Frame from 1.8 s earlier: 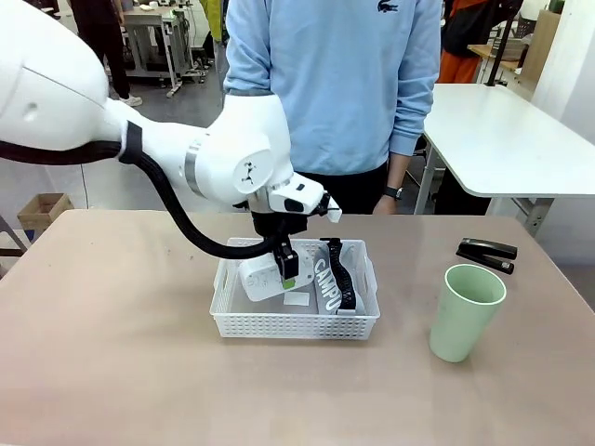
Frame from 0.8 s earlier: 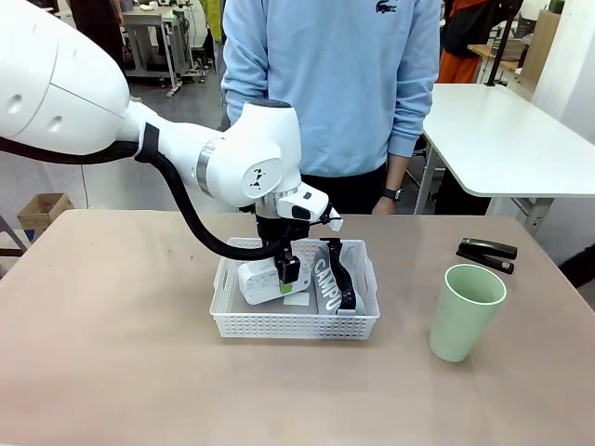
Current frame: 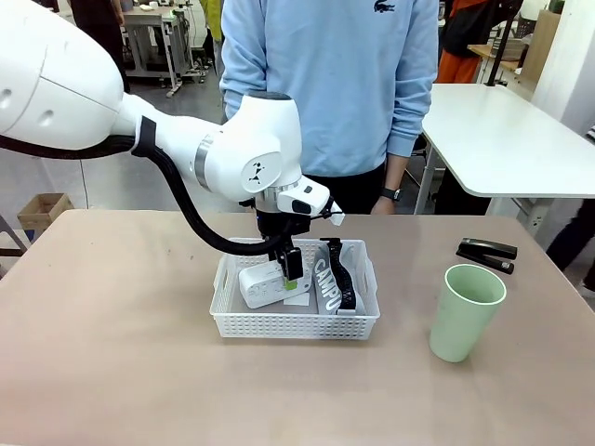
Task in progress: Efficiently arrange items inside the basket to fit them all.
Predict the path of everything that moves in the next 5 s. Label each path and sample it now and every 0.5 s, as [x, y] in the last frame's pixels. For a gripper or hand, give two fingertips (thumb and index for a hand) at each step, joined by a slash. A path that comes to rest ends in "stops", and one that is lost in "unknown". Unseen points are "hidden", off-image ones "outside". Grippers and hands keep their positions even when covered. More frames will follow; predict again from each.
white rectangular speaker: [275, 281] [275, 281] [275, 281] [275, 281] [275, 281] [275, 291] [275, 308] stops
hand on the left: outside outside [265, 218]/[258, 229] [273, 207]/[267, 218] [265, 238]/[266, 254] [258, 268]/[261, 285] [255, 289]/[257, 305] [252, 250]/[251, 261] [250, 211]/[246, 218] [246, 218]/[240, 229] [247, 218]/[241, 229]
hand on the right: [370, 218]/[375, 230] [368, 218]/[373, 230] [367, 218]/[372, 230] [350, 204]/[354, 216] [306, 236]/[304, 249] [288, 266]/[284, 281] [290, 288]/[289, 302] [316, 249]/[319, 259] [343, 210]/[350, 217] [352, 218]/[358, 230] [357, 218]/[362, 229]
robot's left gripper: [292, 292]/[278, 266] [289, 288]/[277, 261] [225, 219]/[210, 202] [10, 185]/[21, 208] outside outside outside stops
robot's right gripper: outside outside outside outside outside outside outside outside outside [574, 242]/[521, 235] [551, 239]/[501, 235]

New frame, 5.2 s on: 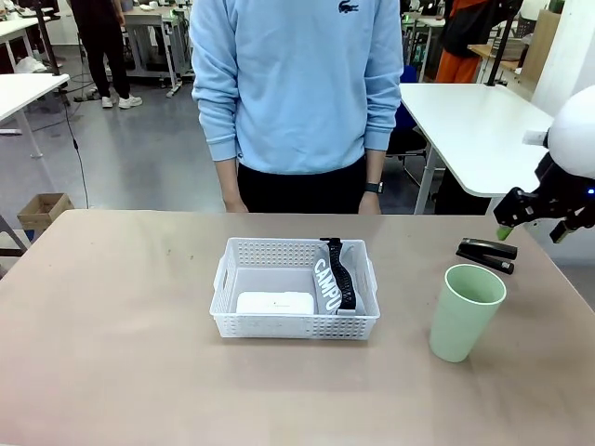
hand on the left: [249, 217]/[243, 229] [260, 217]/[253, 229] [270, 217]/[264, 229] [264, 217]/[258, 229] stops
hand on the right: [358, 217]/[363, 229] [368, 218]/[373, 229] [377, 218]/[382, 230] [369, 218]/[374, 230] [364, 217]/[369, 230] [363, 217]/[368, 230] stops
robot's right gripper: [552, 240]/[502, 236] [534, 220]/[489, 218] [514, 214]/[475, 217] [519, 214]/[495, 231] [517, 214]/[500, 233] [510, 218]/[498, 239] [494, 238]/[487, 259] [488, 245]/[482, 265] [487, 246]/[481, 265] [485, 253]/[482, 266] [484, 257]/[482, 265]

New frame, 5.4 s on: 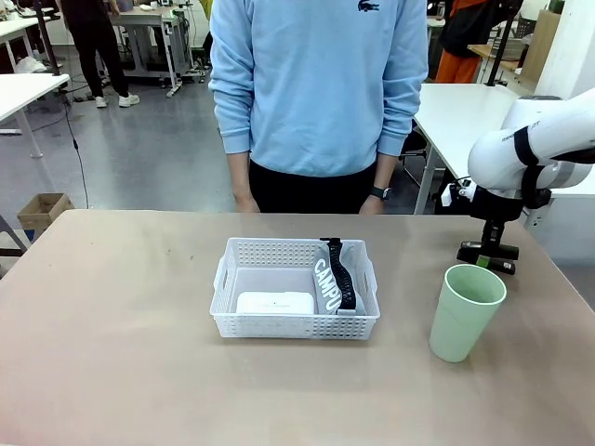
black stapler: [488, 256] [535, 226] [556, 223] [528, 190] [438, 186] [298, 226] [271, 242] [277, 230] [277, 250] [273, 269] [274, 273]
robot's right gripper: [484, 257]/[482, 265] [527, 227]/[524, 235] [552, 221]/[546, 229] [545, 214]/[539, 222] [455, 160]/[448, 172] [293, 238]/[284, 249] [274, 238]/[264, 249] [277, 231]/[268, 242] [278, 246]/[271, 257] [275, 266]/[267, 277] [276, 271]/[268, 281]

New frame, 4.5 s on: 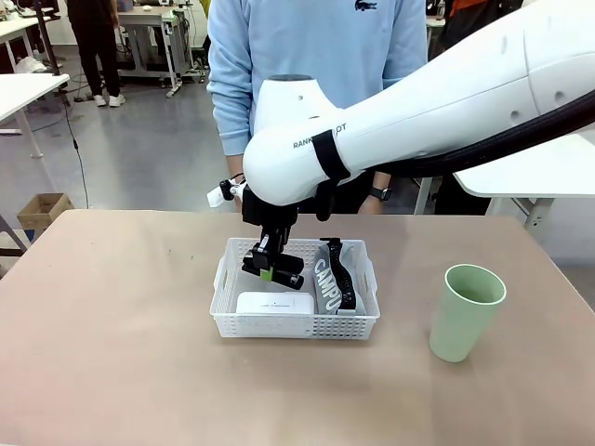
black stapler: [273, 269] [274, 273] [276, 276] [277, 279] [277, 282] [277, 282] [277, 282] [277, 282] [277, 282] [277, 284] [278, 289]
hand on the left: [259, 216]/[253, 228] [259, 216]/[253, 228] [259, 216]/[253, 228] [259, 216]/[253, 228] [259, 216]/[253, 228] [259, 216]/[253, 228] [259, 216]/[253, 228] [262, 214]/[256, 225] [272, 206]/[270, 216] [261, 266]/[256, 281] [260, 259]/[257, 277]
hand on the right: [358, 217]/[363, 230] [357, 217]/[363, 230] [357, 217]/[363, 230] [357, 217]/[363, 230] [357, 217]/[363, 230] [357, 217]/[363, 230] [356, 217]/[362, 229] [352, 213]/[357, 225] [317, 192]/[315, 205] [295, 268]/[292, 284] [299, 254]/[296, 270]
robot's right gripper: [275, 266]/[267, 277] [276, 271]/[268, 281] [278, 278]/[270, 288] [280, 275]/[270, 287] [282, 270]/[267, 289] [285, 258]/[265, 282] [341, 192]/[314, 199] [483, 190]/[484, 169] [589, 263]/outside [585, 238]/outside [587, 240]/outside

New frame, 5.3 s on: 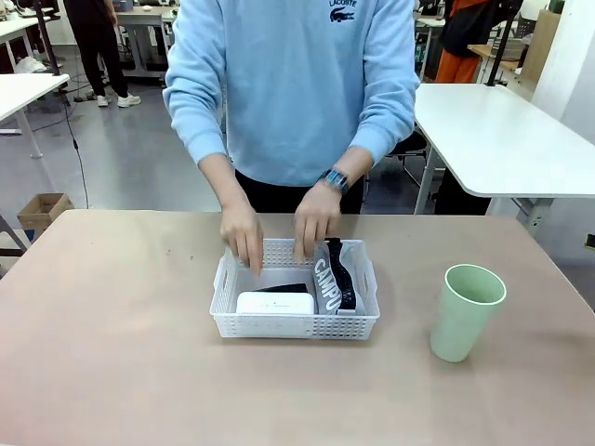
hand on the left: [259, 255]/[258, 275] [238, 203]/[232, 208] [236, 216]/[229, 227] [229, 218]/[222, 230] [232, 218]/[226, 229] [247, 216]/[240, 228] [259, 216]/[253, 228] [263, 216]/[257, 229] stops
hand on the right: [301, 245]/[298, 262] [357, 204]/[363, 209] [330, 216]/[336, 228] [351, 218]/[356, 230] [352, 218]/[357, 230] [358, 218]/[363, 230] [367, 218]/[372, 230] stops
robot's right gripper: [587, 240]/outside [587, 240]/outside [560, 249]/[591, 267] [555, 288]/[588, 340] [555, 288]/[588, 338] [512, 275]/[527, 317] [477, 294]/[496, 335] [478, 299]/[498, 340] [462, 306]/[477, 344] [446, 318]/[464, 356] [433, 320]/[455, 357]

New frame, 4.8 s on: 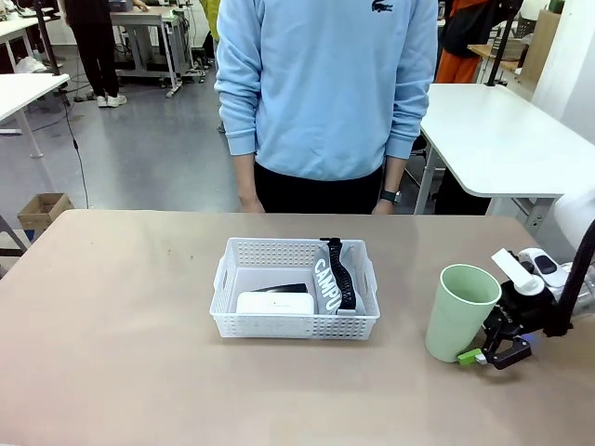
light green cup: [461, 312] [461, 312] [460, 310] [458, 310] [458, 310] [509, 282] [560, 242] [510, 224] [461, 206] [411, 212] [360, 233]
robot's right gripper: [439, 320]/[459, 359] [436, 310]/[460, 347] [438, 299]/[460, 336] [435, 304]/[456, 337] [430, 305]/[451, 338] [469, 284]/[496, 319] [528, 239]/[559, 273] [524, 242]/[554, 275] [499, 218]/[517, 243] [389, 223]/[389, 246] [363, 233]/[361, 257]

